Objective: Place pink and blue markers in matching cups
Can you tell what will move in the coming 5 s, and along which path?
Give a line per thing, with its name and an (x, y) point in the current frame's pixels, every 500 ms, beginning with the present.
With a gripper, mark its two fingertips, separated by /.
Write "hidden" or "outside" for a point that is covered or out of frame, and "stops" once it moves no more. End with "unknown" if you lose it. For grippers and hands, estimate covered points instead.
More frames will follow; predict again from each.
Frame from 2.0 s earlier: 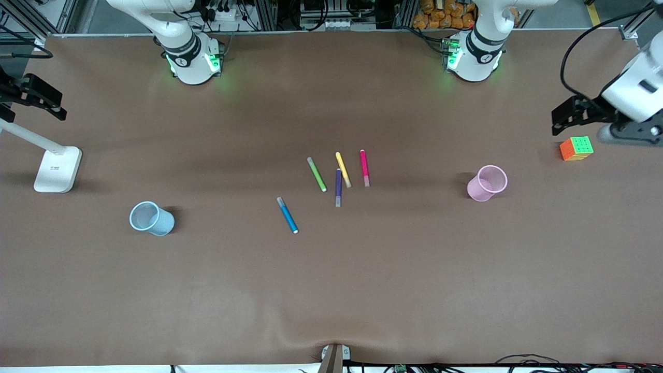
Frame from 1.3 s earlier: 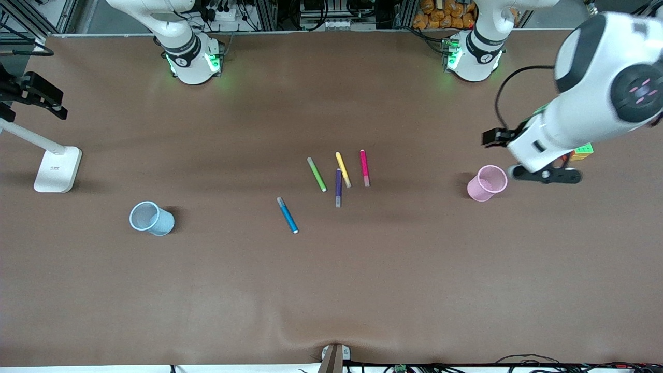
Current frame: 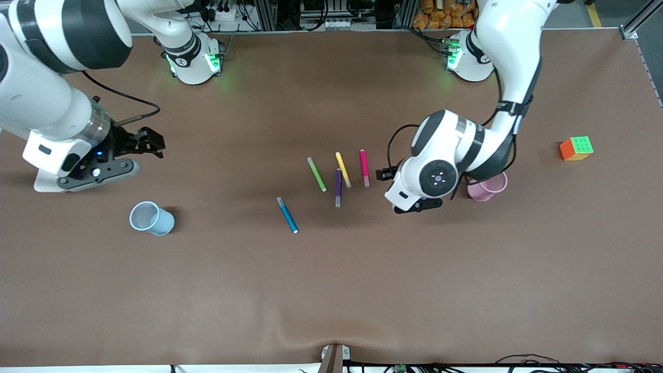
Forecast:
pink marker: (365, 168) (365, 168) (365, 168) (367, 170) (373, 175) (381, 181) (429, 193) (487, 195) (510, 193) (501, 189) (495, 187)
robot's left gripper: (387, 174)/(416, 168) (372, 178)/(398, 171) (363, 178)/(387, 170) (356, 177)/(375, 171) (364, 174)/(369, 172) (382, 186)/(387, 184) (431, 200)/(437, 198) (490, 200)/(497, 198) (515, 196)/(521, 194) (501, 192)/(507, 191) (497, 187)/(503, 186)
robot's right gripper: (120, 166)/(159, 154) (162, 174)/(198, 159) (202, 201)/(233, 185) (246, 217)/(272, 201) (269, 225)/(293, 211) (273, 226)/(296, 213) (277, 225)/(293, 217) (281, 224)/(285, 222) (267, 217)/(272, 214) (235, 213)/(240, 210) (203, 211)/(207, 207)

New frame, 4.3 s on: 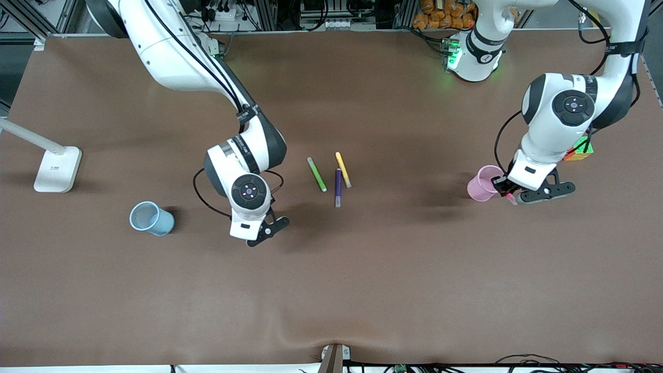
pink marker: (504, 191) (496, 188) (493, 186) stops
robot's left gripper: (505, 195)/(510, 193) (499, 189)/(504, 188) (493, 187)/(508, 184) (499, 185)/(533, 178) (525, 175)/(565, 165) (545, 158)/(588, 148) (569, 145)/(614, 135) (563, 135)/(607, 126) (555, 125)/(600, 119) (553, 123)/(597, 117) (551, 121)/(596, 116)
robot's right gripper: (250, 214)/(254, 211) (214, 212)/(218, 208) (177, 213)/(180, 209) (139, 219)/(142, 214) (124, 215)/(128, 210) (130, 214)/(133, 210) (133, 214)/(136, 209) (139, 212)/(143, 208) (139, 214)/(146, 206) (136, 219)/(145, 208) (122, 234)/(141, 214)

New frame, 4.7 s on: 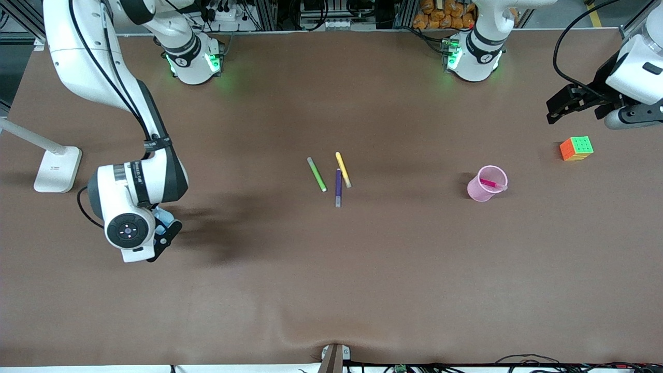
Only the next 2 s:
robot's right gripper: (131, 226)/(145, 211) (115, 233)/(138, 211) (63, 204)/(102, 179) (41, 187)/(84, 166) (16, 161)/(68, 152)

